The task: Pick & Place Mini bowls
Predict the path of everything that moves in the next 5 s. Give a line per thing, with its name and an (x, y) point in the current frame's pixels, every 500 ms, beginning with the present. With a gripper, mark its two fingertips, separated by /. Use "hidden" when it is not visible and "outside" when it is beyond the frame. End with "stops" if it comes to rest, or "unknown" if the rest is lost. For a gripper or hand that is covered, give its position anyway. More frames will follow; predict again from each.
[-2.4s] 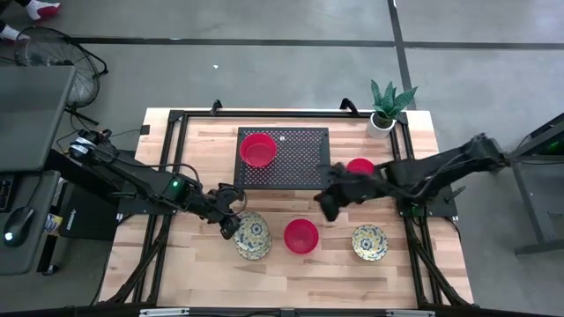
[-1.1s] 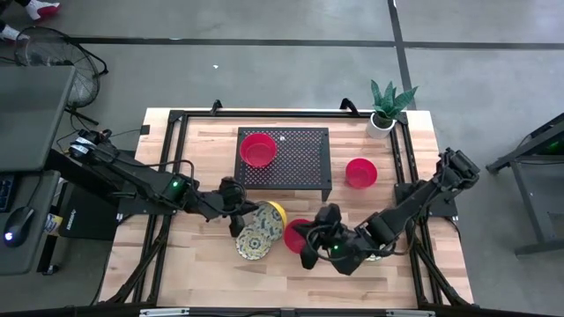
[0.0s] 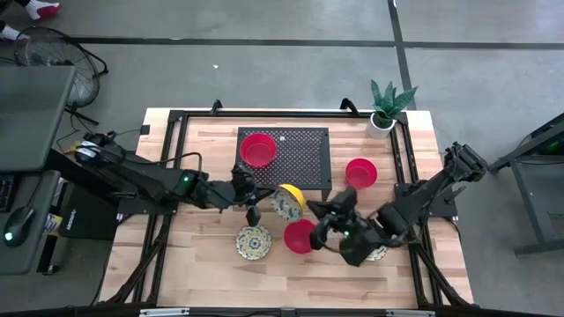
yellow patterned mini bowl: (288, 203) (298, 190) (296, 176) (295, 172) (296, 170) (298, 168) (302, 167) (307, 164) (313, 153) (318, 142) (313, 135)
robot's left gripper: (274, 190)/(274, 190) (282, 177)/(282, 177) (280, 166)/(280, 166) (279, 160)/(279, 160) (281, 158)/(281, 158) (281, 158)/(281, 158) (284, 164)/(284, 164) (290, 164)/(291, 168) (293, 154)/(294, 160) (275, 139)/(276, 146) (248, 134)/(248, 141)
robot's right gripper: (307, 203)/(307, 203) (319, 199)/(319, 199) (316, 202)/(316, 202) (308, 192)/(319, 179) (304, 175)/(317, 163) (305, 170)/(311, 164) (312, 164)/(312, 164) (316, 154)/(316, 154) (320, 141)/(320, 141) (323, 134)/(323, 134) (318, 128)/(318, 128)

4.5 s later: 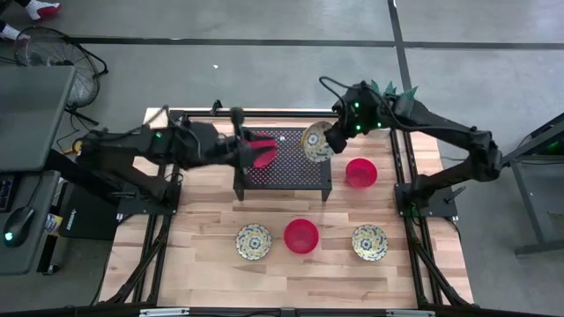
yellow patterned mini bowl: (318, 142) (313, 135) (303, 142) (303, 145) (303, 147) (302, 150) (303, 149) (307, 149) (315, 152) (310, 153) (308, 151)
robot's left gripper: (275, 139)/(276, 146) (248, 134)/(248, 141) (233, 139)/(234, 145) (233, 146)/(233, 152) (233, 150)/(232, 156) stops
robot's right gripper: (323, 134)/(323, 134) (318, 128)/(318, 128) (312, 137)/(312, 137) (314, 147)/(314, 147) (315, 146)/(315, 146) (314, 148)/(314, 148) (314, 148)/(314, 148) (317, 144)/(317, 144) (324, 150)/(324, 150) (319, 156)/(319, 156) (319, 156)/(320, 156)

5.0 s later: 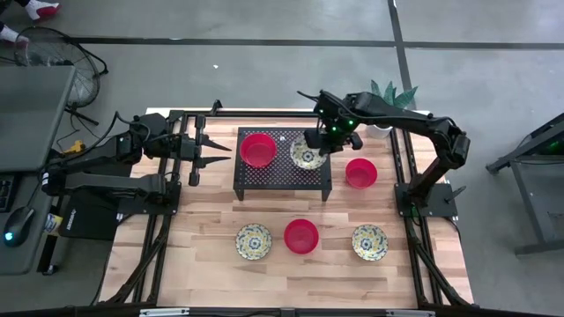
robot's left gripper: (232, 151)/(231, 157) (232, 151)/(231, 158) (232, 151)/(231, 157) (232, 151)/(231, 157) (232, 151)/(231, 157) (232, 151)/(231, 157) (232, 153)/(231, 159) (227, 170)/(226, 175) (235, 199)/(235, 203) (239, 224)/(240, 228) (237, 235)/(239, 239)
robot's right gripper: (319, 156)/(320, 156) (318, 159)/(318, 159) (312, 159)/(312, 159) (316, 160)/(317, 160) (315, 156)/(320, 156) (320, 141)/(327, 142) (334, 133)/(340, 131) (349, 151)/(353, 147) (354, 166)/(357, 160) (357, 178)/(358, 171) (357, 185)/(358, 178)

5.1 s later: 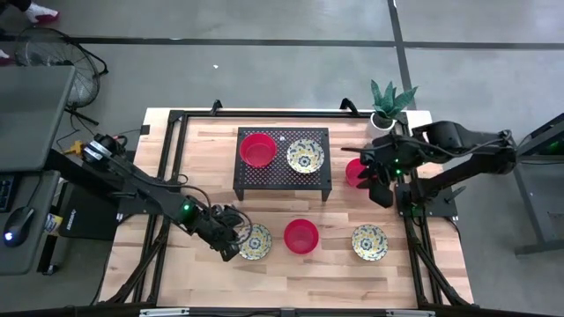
yellow patterned mini bowl: (253, 241) (253, 241) (253, 241) (253, 241) (254, 244) (257, 249) (260, 251) (262, 243) (265, 235) (269, 229) (269, 229)
robot's left gripper: (237, 235)/(239, 239) (235, 232)/(237, 236) (231, 230)/(238, 238) (236, 231)/(243, 239) (238, 235)/(242, 239) (241, 238)/(241, 238) (257, 241)/(257, 241) (265, 221)/(265, 221) (259, 220)/(259, 220) (262, 215)/(262, 215) (263, 216)/(263, 216)
robot's right gripper: (357, 188)/(357, 180) (356, 209)/(356, 201) (356, 220)/(356, 212) (355, 222)/(356, 214) (355, 222)/(355, 214) (354, 221)/(354, 213) (351, 222)/(351, 214) (340, 240)/(335, 231) (308, 243)/(302, 237) (290, 244)/(283, 239) (291, 243)/(285, 239)

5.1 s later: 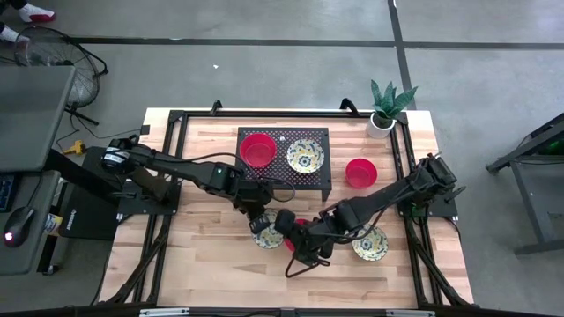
yellow patterned mini bowl: (269, 229) (271, 228) (273, 228) (280, 226) (289, 215) (299, 198) (306, 174) (312, 144) (308, 148) (303, 152) (302, 152)
robot's left gripper: (263, 215)/(263, 216) (266, 217)/(266, 217) (266, 217)/(266, 218) (270, 215)/(271, 218) (276, 207)/(277, 211) (288, 181)/(288, 185) (288, 155)/(288, 159) (271, 140)/(271, 145) (272, 147)/(270, 152) (258, 145)/(256, 150) (251, 146)/(249, 151)
robot's right gripper: (291, 242)/(285, 238) (293, 241)/(288, 238) (290, 238)/(290, 238) (296, 236)/(296, 236) (302, 228)/(302, 228) (309, 215)/(309, 215) (313, 190)/(313, 190) (314, 159)/(314, 159) (307, 163)/(307, 163) (300, 167)/(300, 167) (299, 166)/(299, 166)

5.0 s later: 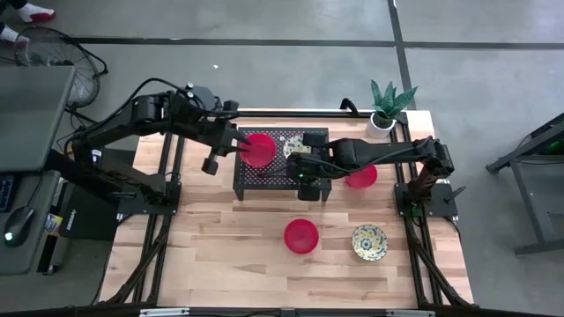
robot's left gripper: (251, 146)/(249, 151) (249, 147)/(248, 152) (249, 148)/(248, 152) (249, 148)/(247, 153) (248, 148)/(246, 153) (246, 148)/(244, 152) (245, 148)/(243, 153) (244, 149)/(243, 153) (245, 149)/(243, 154) (245, 149)/(243, 153) (255, 158)/(254, 163)
robot's right gripper: (299, 166)/(299, 166) (303, 168)/(303, 168) (302, 172)/(303, 167) (298, 171)/(298, 161) (309, 156)/(310, 155) (305, 161)/(305, 161) (307, 161)/(307, 161) (307, 162)/(307, 162) (311, 151)/(311, 151) (362, 133)/(362, 133) (390, 152)/(390, 152)

